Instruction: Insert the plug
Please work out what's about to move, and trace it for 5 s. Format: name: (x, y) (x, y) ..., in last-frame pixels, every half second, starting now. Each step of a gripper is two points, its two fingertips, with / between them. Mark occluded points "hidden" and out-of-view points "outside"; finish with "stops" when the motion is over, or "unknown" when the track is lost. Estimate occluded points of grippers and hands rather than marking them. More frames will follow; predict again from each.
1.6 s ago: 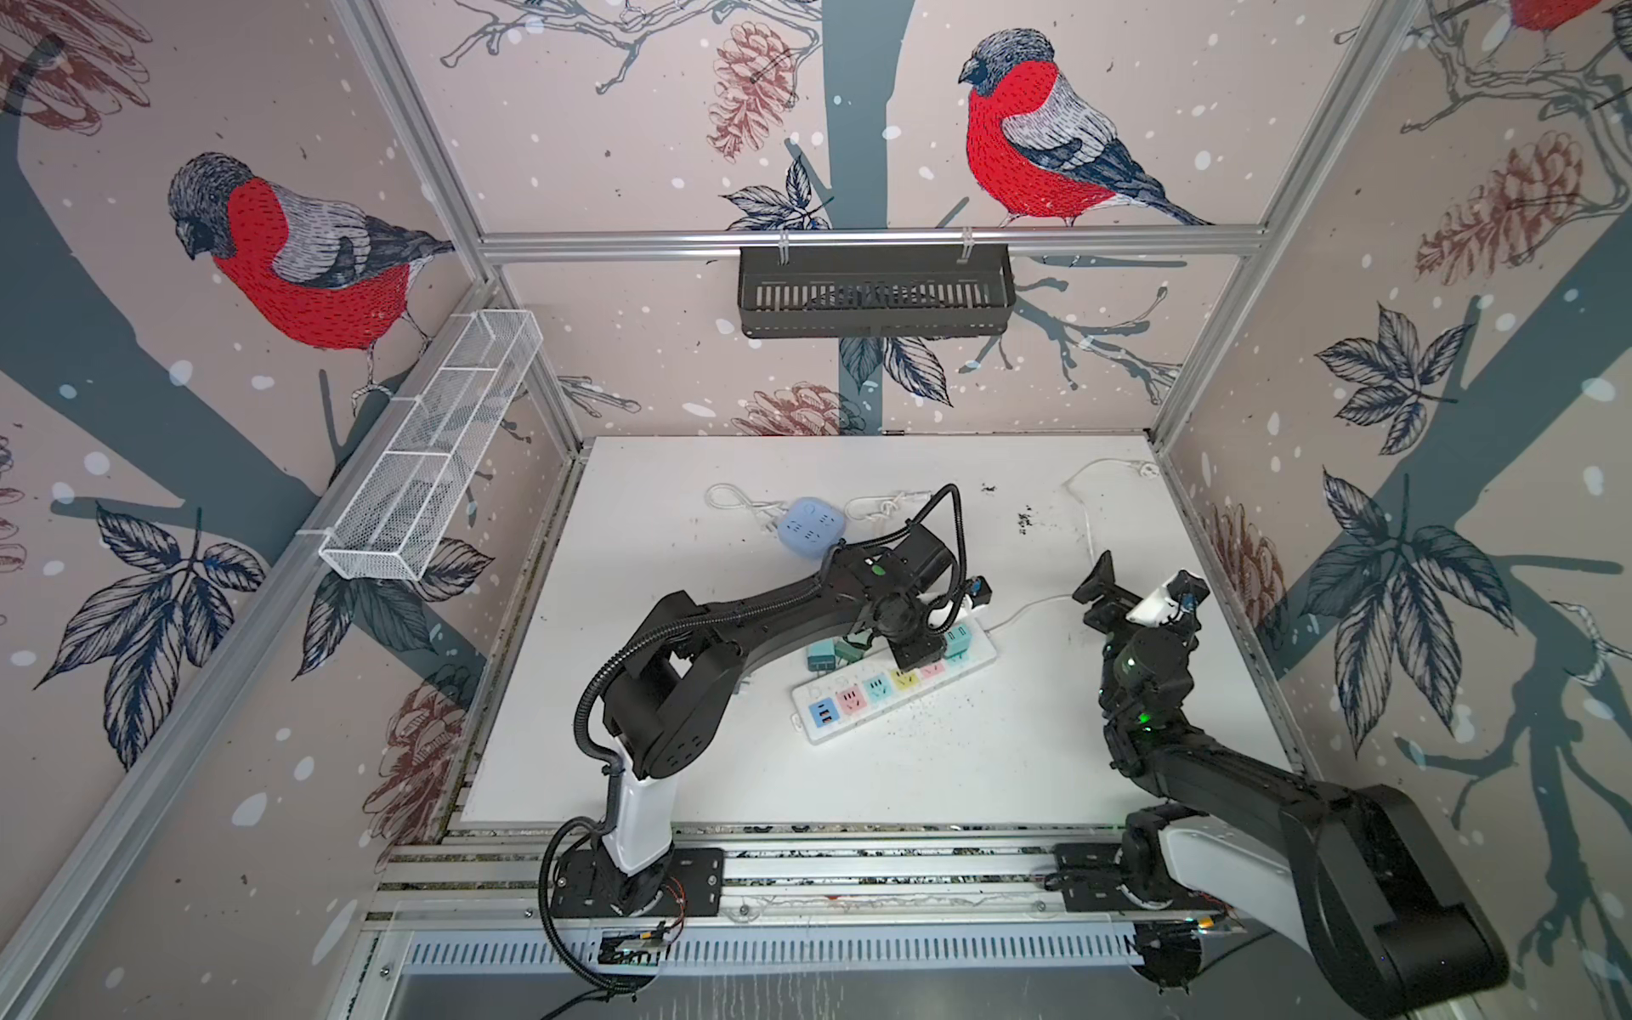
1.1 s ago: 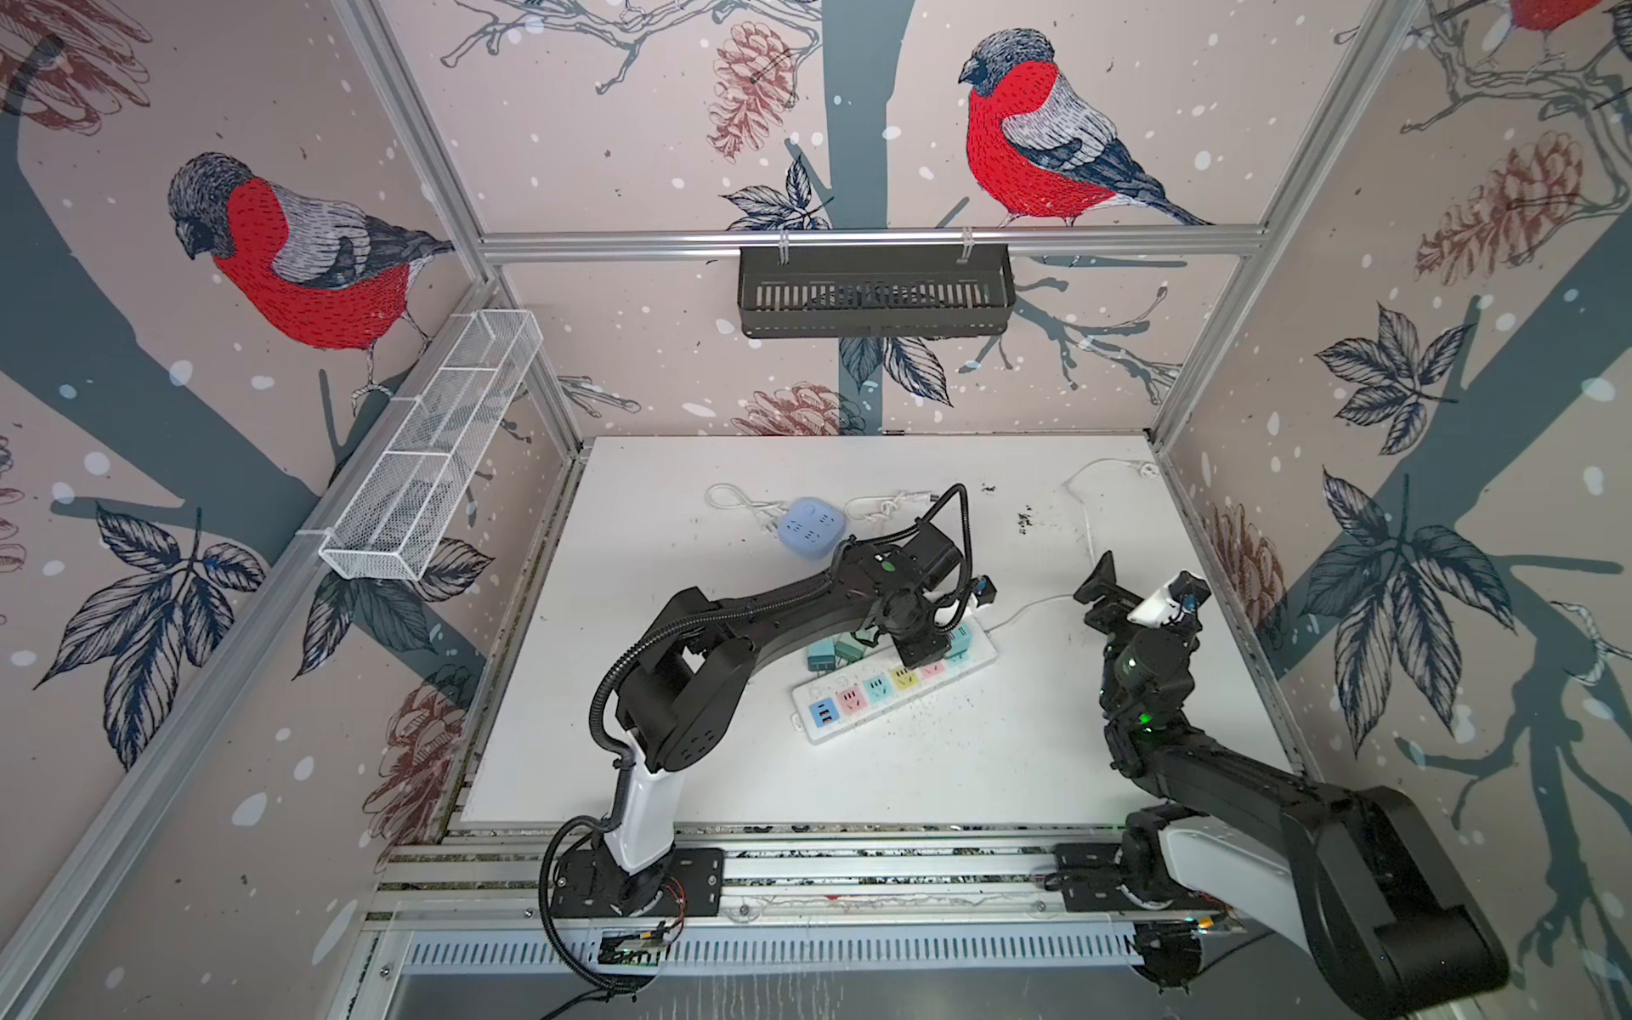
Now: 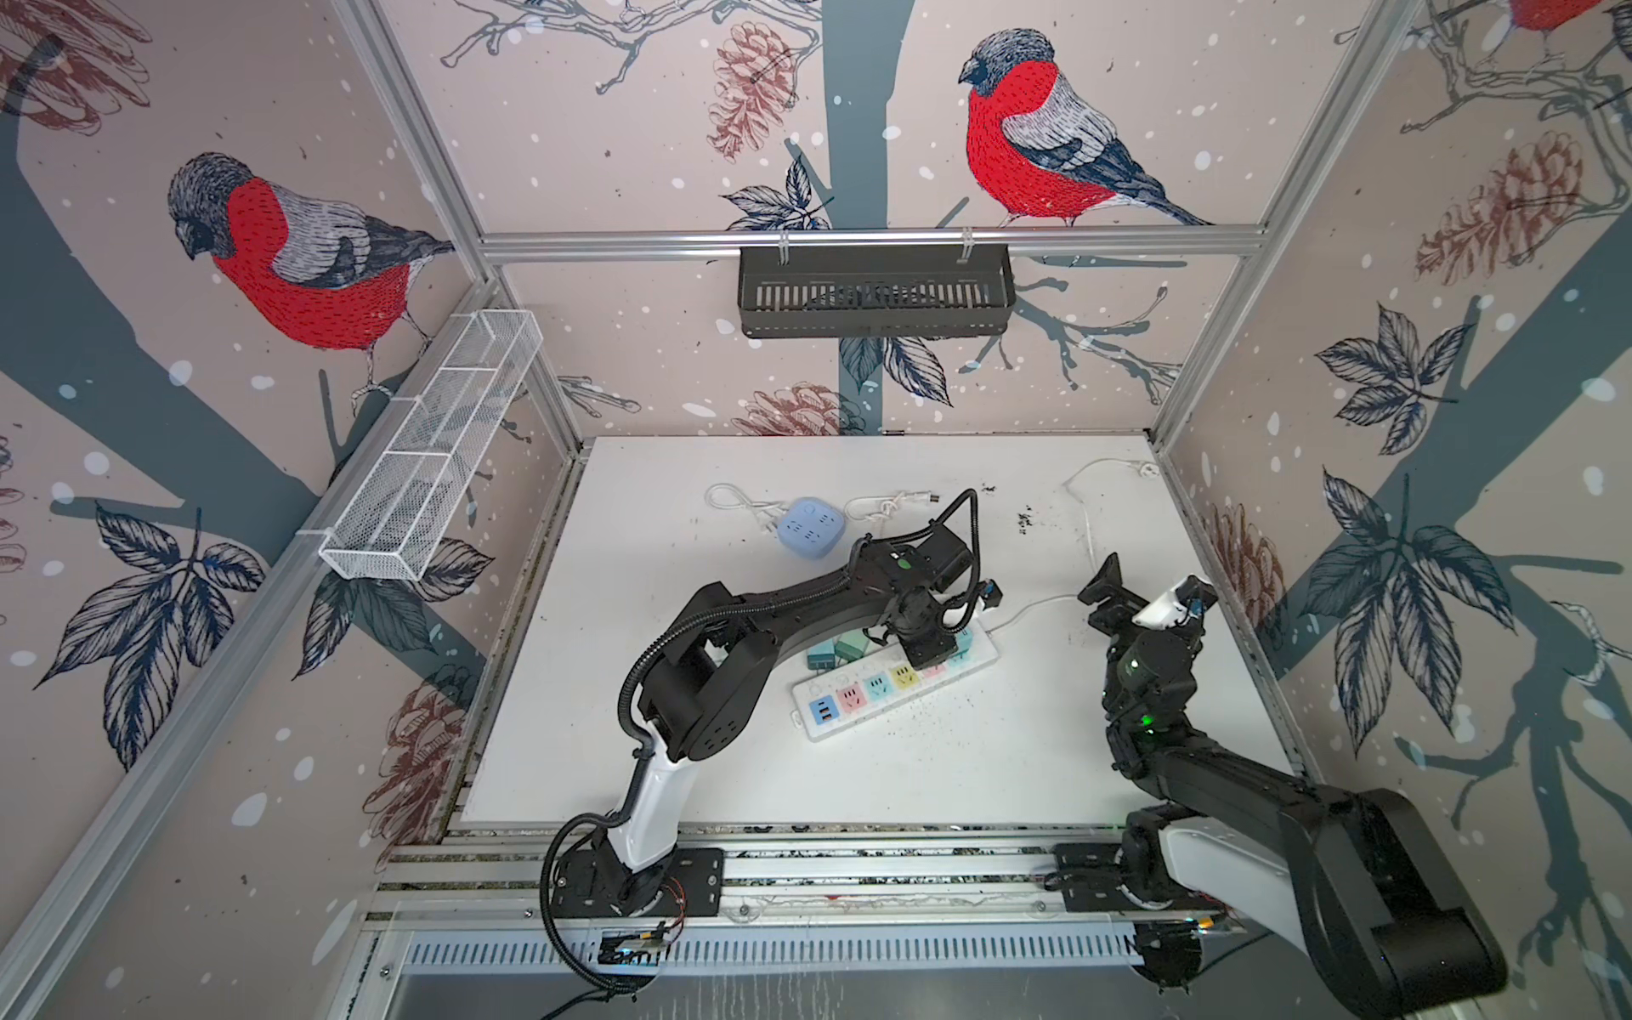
left gripper: (915, 666)/(951, 653) (901, 657)/(936, 637) (886, 648)/(922, 621) (797, 537)/(809, 578) (718, 540)/(739, 607) (747, 550)/(755, 621) stops
right gripper: (1114, 553)/(1091, 622) (1116, 551)/(1093, 618) (1117, 548)/(1094, 615) (1115, 501)/(1092, 563) (1026, 523)/(1022, 575) (929, 546)/(929, 586) (896, 566)/(899, 604) (881, 581)/(886, 619) (848, 589)/(858, 627) (835, 596)/(849, 633) (839, 603)/(853, 638)

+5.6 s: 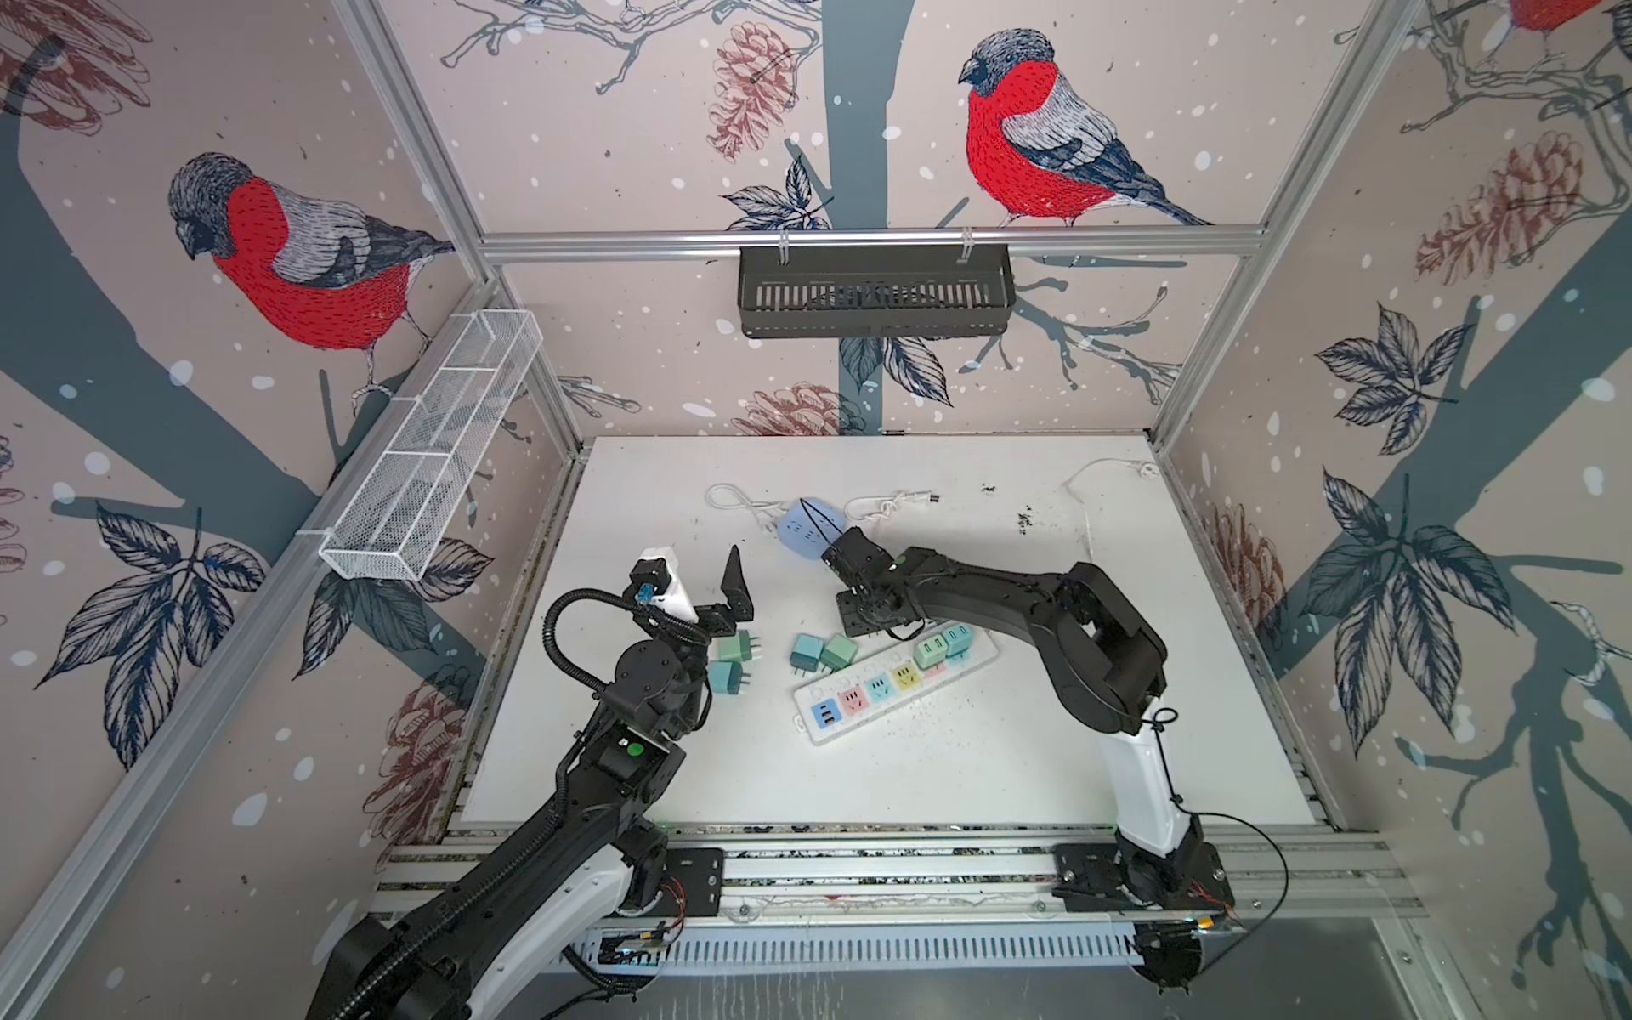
pink plug: hidden hidden hidden (958, 548) (961, 568) (947, 595) (915, 616) (906, 619) stops
left gripper: (737, 543)/(747, 615) (734, 544)/(749, 611) (715, 546)/(759, 583) (703, 548)/(771, 562) (740, 553)/(801, 579) (790, 560)/(839, 608) (845, 575)/(880, 626) (871, 591)/(899, 644) (891, 594)/(907, 640) (898, 600)/(907, 638) (904, 605)/(906, 636)
right gripper: (839, 599)/(852, 635) (858, 591)/(867, 621) (901, 566)/(927, 575) (940, 549)/(978, 540) (943, 573)/(978, 557) (931, 605)/(960, 577) (902, 633)/(923, 596) (895, 637)/(913, 599) stops

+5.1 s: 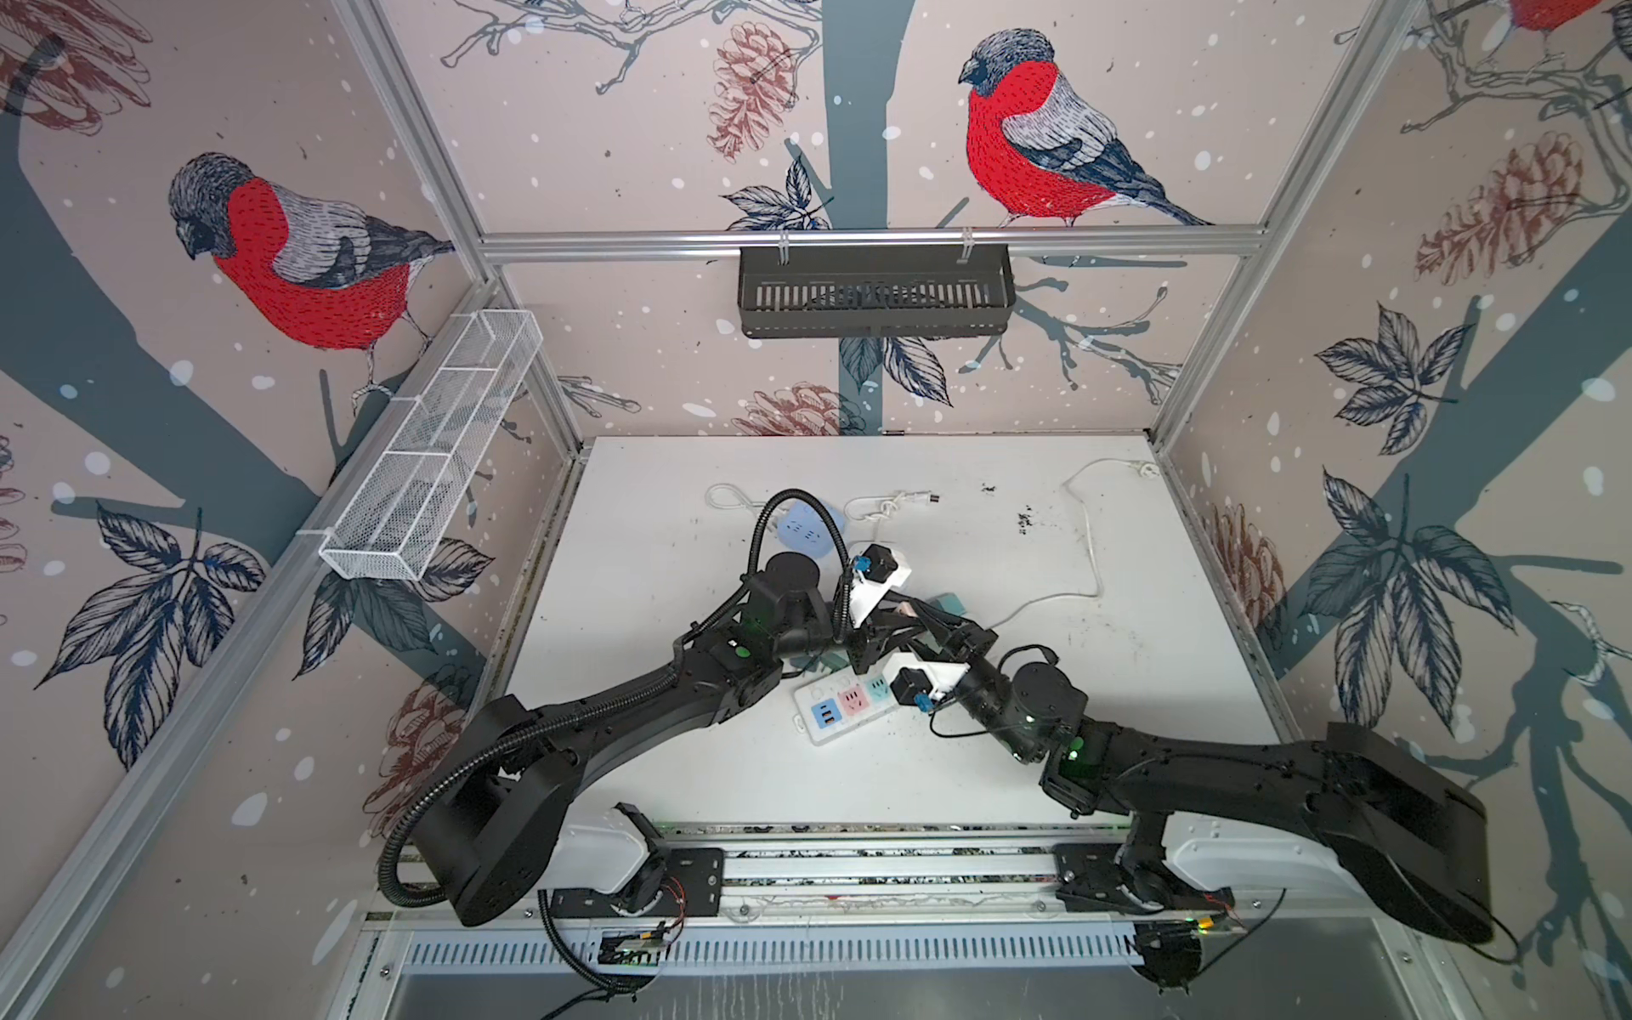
left gripper: (905, 607)/(905, 635) (907, 611)/(911, 637) (889, 618)/(899, 644) (880, 602)/(890, 625) (884, 608)/(887, 634) (887, 615)/(885, 643) (892, 627)/(870, 653) (903, 642)/(871, 664) (913, 654)/(878, 671) (919, 661)/(884, 677) (923, 664)/(887, 679)
right gripper: (890, 640)/(908, 599) (908, 647)/(957, 593) (974, 615)/(1047, 577) (1032, 577)/(1108, 574) (1021, 587)/(1088, 580) (1010, 597)/(1068, 586) (971, 620)/(1024, 590) (979, 610)/(1036, 585) (1002, 601)/(1064, 590) (1017, 596)/(1081, 594) (1017, 596)/(1081, 593)

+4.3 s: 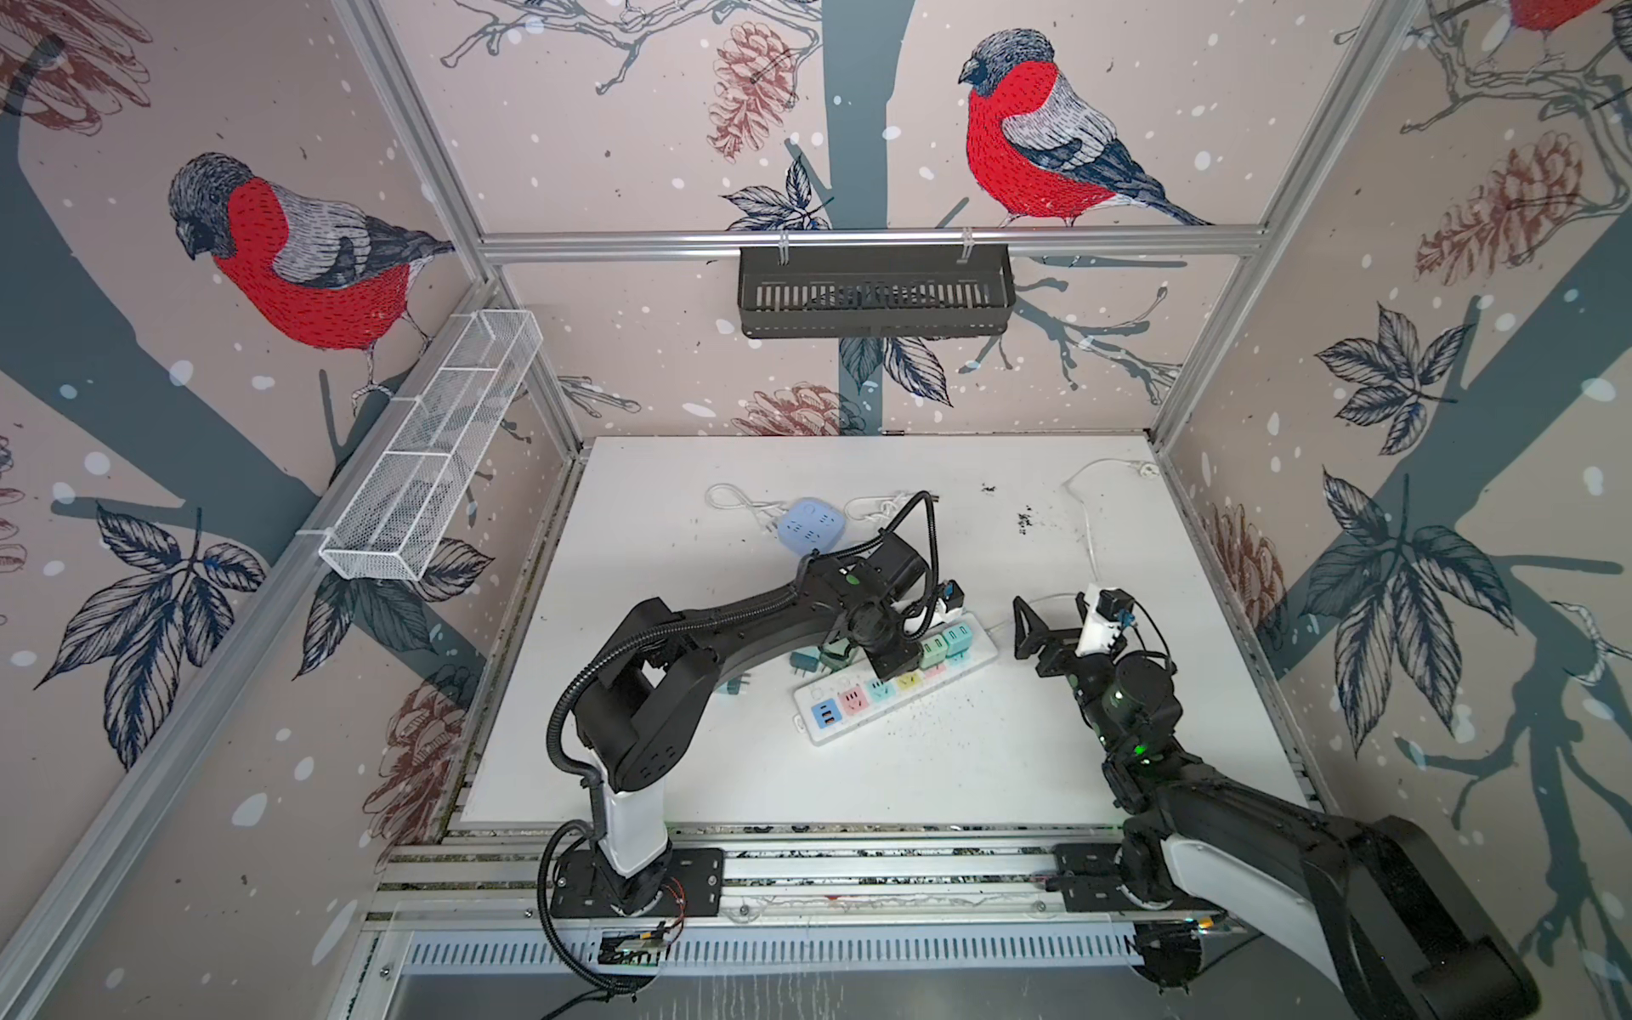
left gripper: (918, 660)/(882, 676) (921, 663)/(886, 678) (925, 666)/(889, 681) (928, 668)/(893, 683) (933, 671)/(890, 694) (757, 581)/(829, 627) (711, 569)/(785, 589) (742, 528)/(755, 604) (706, 529)/(733, 599) (685, 538)/(712, 608) (680, 535)/(705, 607)
right gripper: (1017, 597)/(1081, 594) (1017, 596)/(1081, 593) (1017, 595)/(1081, 592) (1017, 594)/(1081, 592) (1017, 594)/(1081, 592) (1015, 586)/(1079, 586) (1056, 510)/(1038, 561) (1005, 541)/(1005, 597) (857, 590)/(871, 637) (798, 639)/(818, 676) (786, 658)/(810, 693)

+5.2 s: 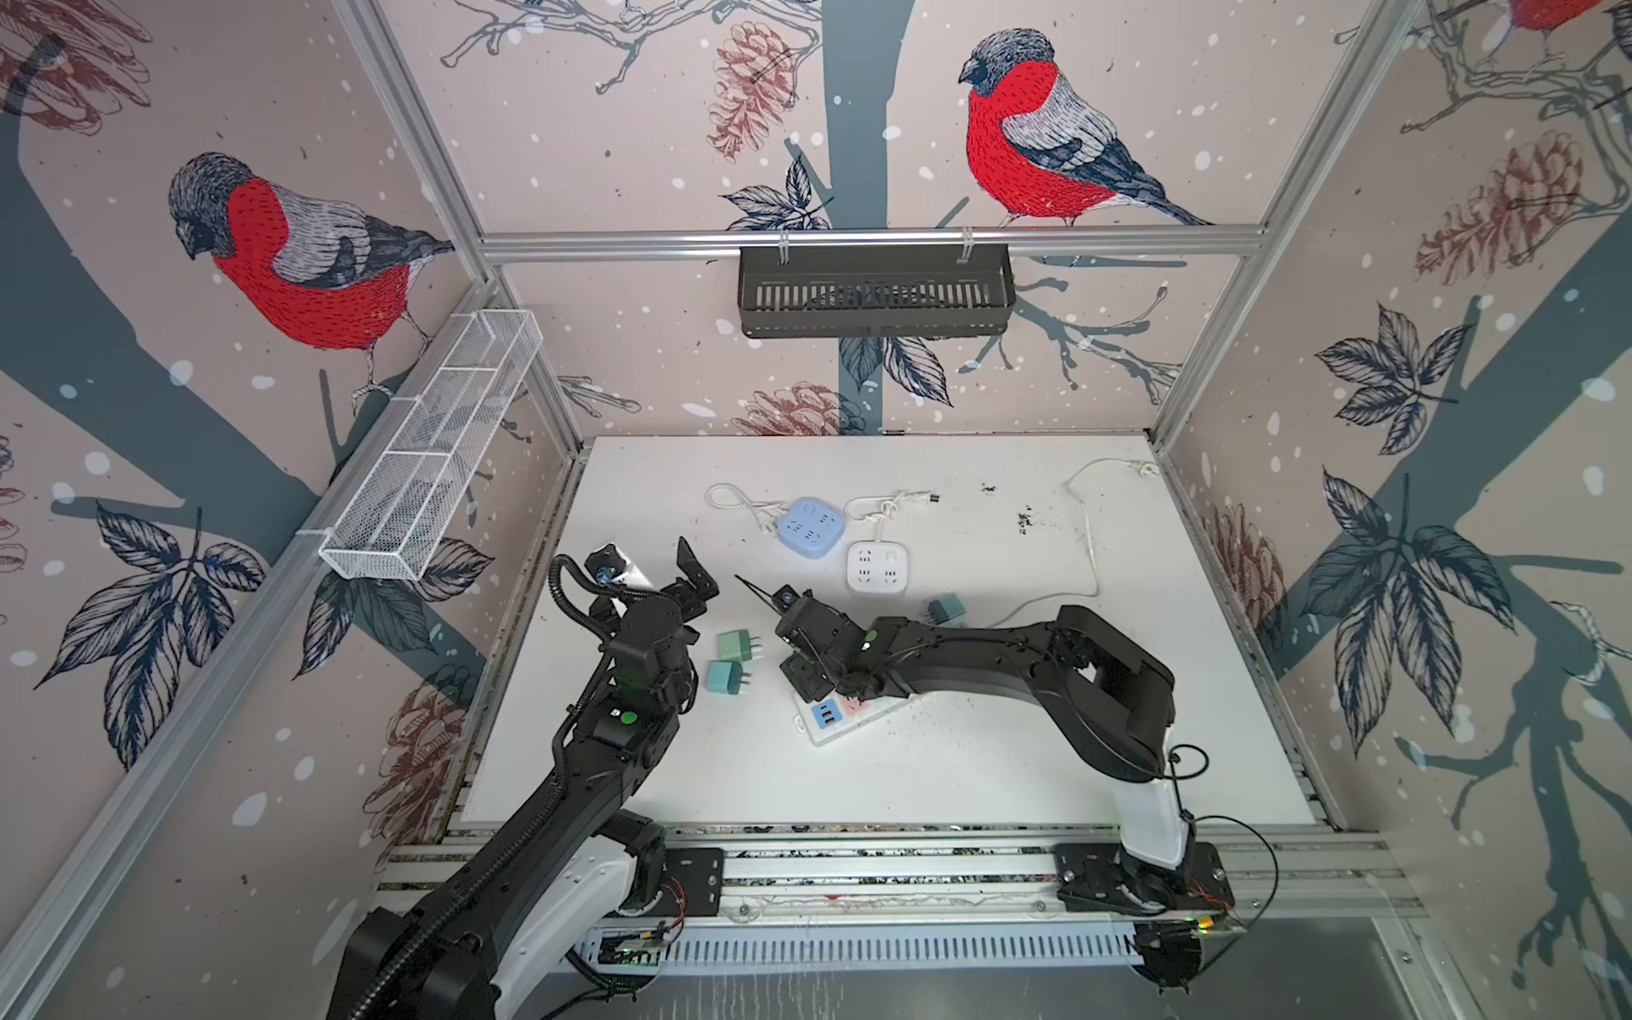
teal plug: hidden hidden (810, 618) (808, 617) (808, 617) (808, 620) (807, 622) hidden (882, 581) (935, 577) (948, 586)
left gripper: (681, 535)/(706, 607) (683, 535)/(708, 607) (683, 535)/(709, 607) (687, 535)/(710, 607) (688, 535)/(710, 607) (688, 536)/(710, 608) (695, 541)/(713, 616) (717, 556)/(727, 627) (686, 553)/(752, 561) (745, 558)/(799, 584) (778, 560)/(823, 595)
right gripper: (783, 666)/(808, 699) (800, 642)/(823, 676) (806, 627)/(826, 663) (799, 627)/(820, 662) (795, 623)/(816, 658) (791, 619)/(814, 656) (794, 627)/(815, 661) (813, 630)/(834, 663) (875, 597)/(893, 571) (921, 592)/(952, 567) (933, 602)/(966, 578)

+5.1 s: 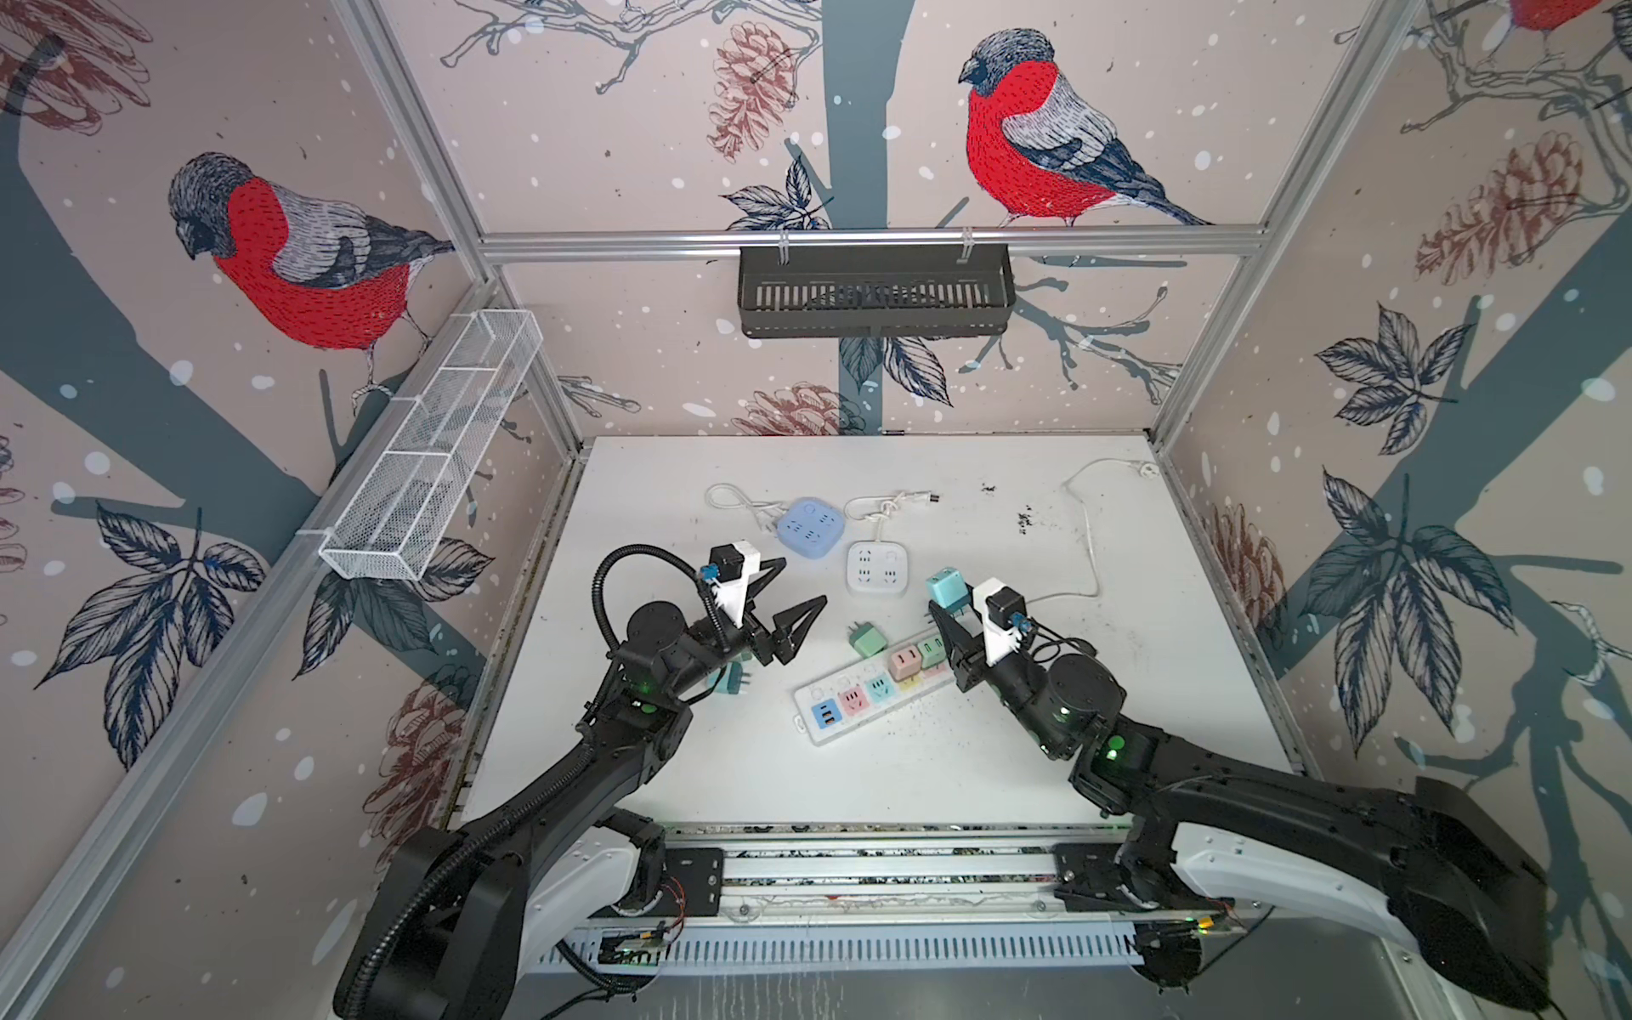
teal plug: (949, 589) (941, 607) (929, 615) (917, 624) (905, 632) (905, 632) (905, 632) (905, 632) (867, 609) (859, 586) hidden
left gripper: (783, 561)/(826, 597) (824, 571)/(859, 612) (851, 586)/(877, 624) (878, 600)/(895, 636) (905, 615)/(913, 648) (904, 615)/(912, 648) (902, 616)/(911, 648) (900, 617)/(910, 648) (864, 589)/(882, 622) (859, 566)/(872, 597) (872, 592)/(867, 627)
right gripper: (933, 604)/(966, 581) (928, 625)/(956, 592) (916, 635)/(944, 600) (904, 645)/(932, 609) (893, 655)/(921, 617) (893, 655)/(922, 616) (894, 655)/(924, 615) (895, 655)/(926, 615) (938, 604)/(1023, 576) (1033, 564)/(1104, 564) (1061, 584)/(1048, 635)

